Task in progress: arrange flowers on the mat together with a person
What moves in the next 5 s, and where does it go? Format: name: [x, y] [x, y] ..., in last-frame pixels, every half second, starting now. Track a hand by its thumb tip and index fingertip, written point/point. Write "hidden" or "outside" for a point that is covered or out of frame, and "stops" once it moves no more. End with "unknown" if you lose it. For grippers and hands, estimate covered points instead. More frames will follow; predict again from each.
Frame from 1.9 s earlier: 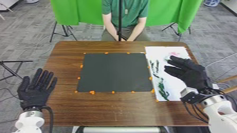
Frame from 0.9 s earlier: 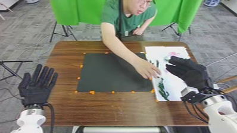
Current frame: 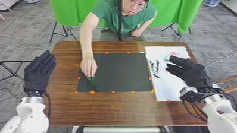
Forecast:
olive branched sprig: hidden hidden hidden [194, 87] [194, 87] [194, 87] [194, 87] [194, 87] [196, 87] [180, 81] [160, 74]
left robot hand: [37, 57]/[48, 51] [33, 59]/[44, 52] [32, 62]/[44, 55] [32, 64]/[43, 57] [31, 65]/[43, 57] [31, 65]/[42, 58] [34, 66]/[45, 58] [38, 67]/[50, 60] [39, 68]/[51, 61] [40, 68]/[52, 61] [41, 68]/[53, 61]
right robot hand: [166, 69]/[167, 65] [166, 69]/[167, 65] [169, 69]/[169, 65] [176, 69]/[176, 63] [190, 69]/[188, 59] [197, 74]/[199, 67] [205, 82]/[217, 77] [202, 85]/[213, 80] [199, 89]/[204, 85] [183, 84]/[187, 81] [164, 76]/[167, 73]
human hand on the left: [92, 75]/[90, 76] [94, 72]/[91, 75] [94, 71]/[95, 74] [99, 63]/[103, 67] [112, 47]/[114, 51] [119, 38]/[119, 41] stops
human hand on the right: [133, 33]/[131, 36] [133, 33]/[131, 36] [133, 33]/[131, 36] [131, 34]/[130, 37] [127, 36]/[126, 39] [124, 38]/[123, 41] stops

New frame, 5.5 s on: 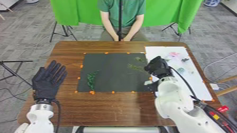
olive branched sprig: [140, 66] [125, 73] [117, 79] [116, 81] [116, 82] [114, 81] stops
left robot hand: [42, 68]/[54, 61] [46, 66]/[58, 59] [47, 66]/[60, 59] [45, 66]/[58, 60] [45, 67]/[57, 61] [46, 68]/[58, 61] [46, 68]/[59, 62] [46, 68]/[58, 62] [41, 70]/[53, 63] [36, 72]/[48, 64] [31, 73]/[43, 66]
right robot hand: [145, 69]/[148, 66] [130, 75]/[133, 72] [121, 79]/[125, 75] [122, 81]/[127, 77] [124, 83]/[128, 80] [121, 85]/[123, 82] [116, 87]/[118, 83] [116, 86]/[119, 82] [130, 80]/[130, 73] [165, 67]/[163, 61] [183, 64]/[183, 60]
human hand on the left: [118, 38]/[118, 41] [118, 38]/[118, 41] [118, 38]/[118, 41] [118, 38]/[118, 41] [118, 38]/[118, 41] [118, 38]/[118, 41] [118, 38]/[118, 41] [118, 38]/[118, 41] [118, 36]/[119, 40] [104, 31]/[104, 36] [117, 43]/[116, 47]
human hand on the right: [123, 38]/[122, 41] [123, 38]/[122, 41] [123, 38]/[121, 41] [123, 38]/[121, 41] [123, 38]/[121, 41] [123, 38]/[121, 41] [123, 38]/[121, 41] [123, 38]/[121, 41] [123, 36]/[122, 40] [131, 30]/[130, 34] [136, 28]/[135, 31]

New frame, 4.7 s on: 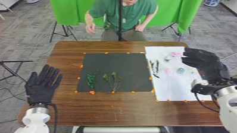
dark green sprig: [154, 69] [155, 68] [149, 67] [136, 67] [131, 80] stops
pale pink flower: [168, 71] [168, 71] [168, 70] [169, 68] [169, 68] [169, 68] [169, 68] [169, 68] [169, 68] [168, 69] [158, 70]
left robot hand: [34, 72]/[47, 65] [29, 74]/[41, 66] [25, 75]/[38, 67] [26, 75]/[39, 67] [26, 76]/[39, 68] [26, 76]/[39, 68] [27, 76]/[39, 68] [28, 77]/[40, 69] [29, 77]/[42, 69] stops
right robot hand: [182, 62]/[182, 58] [184, 66]/[183, 62] [184, 69]/[184, 65] [182, 70]/[182, 66] [181, 71]/[181, 67] [181, 70]/[180, 67] [180, 70]/[179, 65] [168, 75]/[170, 64] [165, 74]/[167, 63] [165, 75]/[166, 67] [157, 73]/[156, 68]
human hand on the left: [94, 30]/[94, 34] [133, 51]/[131, 56] [150, 63]/[147, 67] [137, 63]/[133, 67] [131, 76]/[127, 79] [127, 59]/[123, 63] [111, 35]/[109, 38] [118, 35]/[118, 39] stops
human hand on the right: [136, 27]/[136, 30] [137, 28]/[135, 31] [136, 29]/[135, 32] [136, 30]/[134, 33] [136, 29]/[134, 32] [135, 29]/[133, 32] [129, 29]/[128, 33] [123, 36]/[122, 40] stops

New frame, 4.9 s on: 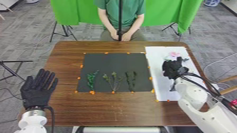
pale pink flower: [166, 72] [129, 63] [76, 72] [74, 73] [81, 75] [86, 76] [87, 78] [87, 81] stops
left robot hand: [30, 76]/[42, 69] [30, 77]/[42, 69] [35, 73]/[46, 66] [33, 67]/[45, 60] [34, 67]/[46, 59] [34, 66]/[46, 59] [34, 67]/[46, 60] [33, 70]/[45, 63] [32, 73]/[44, 66] [31, 76]/[43, 69] [28, 78]/[41, 70]
right robot hand: [164, 75]/[163, 69] [130, 66]/[126, 61] [78, 75]/[73, 69] [78, 76]/[71, 69] [82, 77]/[77, 71] [86, 79]/[82, 74] [88, 80]/[81, 74] [82, 77]/[78, 66] [112, 55]/[109, 45] [153, 50]/[151, 43] [178, 68]/[176, 65]
human hand on the left: [118, 35]/[118, 39] [118, 35]/[118, 39] [118, 35]/[118, 39] [118, 35]/[118, 39] [118, 35]/[118, 39] [118, 35]/[118, 39] [118, 35]/[118, 39] [118, 35]/[118, 39] [107, 33]/[106, 37] [107, 37]/[106, 41] [162, 62]/[163, 66]
human hand on the right: [123, 36]/[122, 40] [123, 36]/[122, 40] [123, 36]/[122, 40] [123, 36]/[122, 40] [123, 36]/[122, 40] [123, 36]/[122, 40] [123, 36]/[122, 40] [123, 36]/[122, 40] [128, 30]/[127, 34] [133, 27]/[132, 30] [133, 29]/[132, 32]

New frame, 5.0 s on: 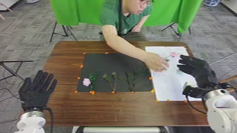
light blue flower: [181, 71] hidden [138, 62] [95, 65] [94, 67] stops
right robot hand: [179, 69]/[177, 66] [178, 70]/[176, 66] [174, 70]/[172, 66] [171, 73]/[169, 69] [170, 73]/[168, 69] [169, 72]/[167, 69] [172, 68]/[170, 63] [169, 62]/[170, 53] [165, 60]/[169, 49] [172, 61]/[178, 50] [182, 71]/[189, 60]
human hand on the left: [167, 64]/[168, 68] [174, 66]/[173, 72] [140, 60]/[138, 65] [96, 62]/[93, 65] [100, 52]/[96, 56] [116, 37]/[116, 41] [118, 38]/[117, 42] stops
human hand on the right: [133, 29]/[131, 32] [133, 29]/[131, 32] [132, 28]/[131, 32] [131, 27]/[130, 31] [130, 29]/[129, 33] [126, 36]/[125, 40] [124, 40]/[123, 42] [124, 40]/[123, 42] [125, 38]/[124, 42] [130, 37]/[130, 41] [139, 37]/[140, 41]

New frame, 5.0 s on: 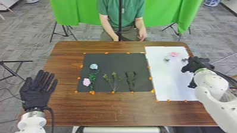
small white flower: hidden hidden hidden hidden [122, 66] hidden [106, 75] stops
left robot hand: [29, 78]/[41, 70] [31, 78]/[43, 71] [31, 78]/[43, 70] [30, 79]/[42, 71] [31, 78]/[43, 71] [34, 76]/[46, 69] [34, 76]/[46, 69] [34, 77]/[46, 70] [32, 78]/[44, 71] [30, 78]/[42, 72] [27, 79]/[39, 71]
right robot hand: [182, 71]/[188, 60] [187, 75]/[191, 67] [189, 75]/[190, 69] [161, 70]/[158, 63] [124, 68]/[120, 62] [104, 76]/[100, 70] [105, 77]/[102, 70] [106, 75]/[104, 67] [107, 71]/[107, 62] [127, 68]/[127, 61] [152, 65]/[151, 60]
human hand on the left: [118, 38]/[117, 42] [118, 38]/[118, 42] [118, 38]/[118, 42] [118, 38]/[118, 42] [118, 38]/[118, 42] [118, 38]/[118, 42] [118, 38]/[118, 42] [118, 38]/[118, 42] [118, 38]/[118, 42] [113, 37]/[113, 40] [107, 34]/[108, 38]
human hand on the right: [139, 37]/[141, 41] [131, 40]/[131, 42] [130, 39]/[130, 42] [126, 39]/[124, 42] [125, 39]/[124, 42] [125, 39]/[124, 42] [125, 39]/[124, 42] [125, 39]/[124, 42] [125, 39]/[124, 42] [124, 39]/[123, 42] [123, 39]/[121, 42]

